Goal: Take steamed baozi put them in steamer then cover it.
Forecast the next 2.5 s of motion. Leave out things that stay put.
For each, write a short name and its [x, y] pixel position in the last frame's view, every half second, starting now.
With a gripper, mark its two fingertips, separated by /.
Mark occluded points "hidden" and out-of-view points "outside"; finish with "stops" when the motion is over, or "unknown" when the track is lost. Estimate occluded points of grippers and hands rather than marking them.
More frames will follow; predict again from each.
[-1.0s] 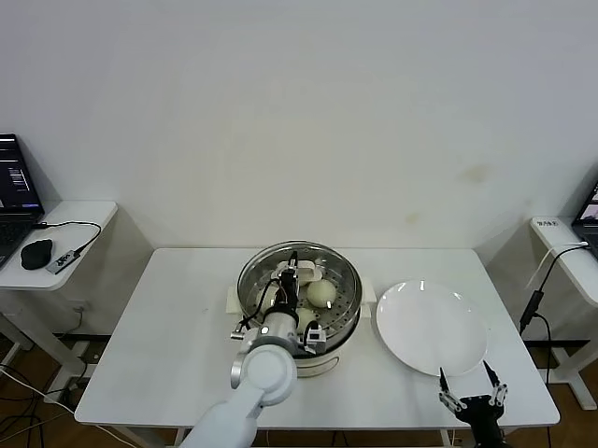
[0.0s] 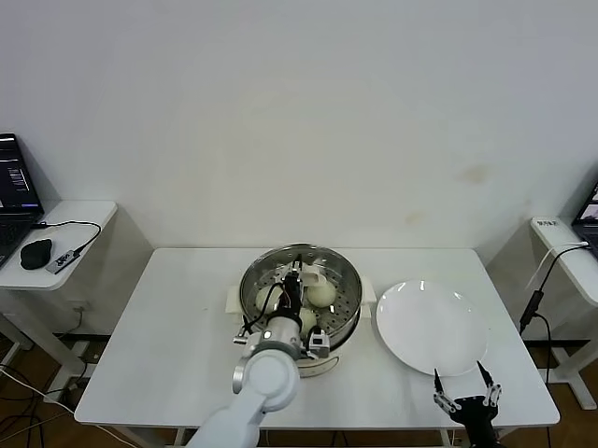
robot's left gripper: [301, 255]/[302, 258] [295, 250]/[298, 271] [268, 252]/[278, 280] [200, 275]/[235, 299] [151, 329]/[196, 333] [140, 357]/[183, 352]
robot's right gripper: [478, 361]/[437, 367] [476, 361]/[435, 368] [472, 361]/[431, 368] [465, 358]/[425, 366] [457, 364]/[418, 374] [450, 363]/[411, 374]

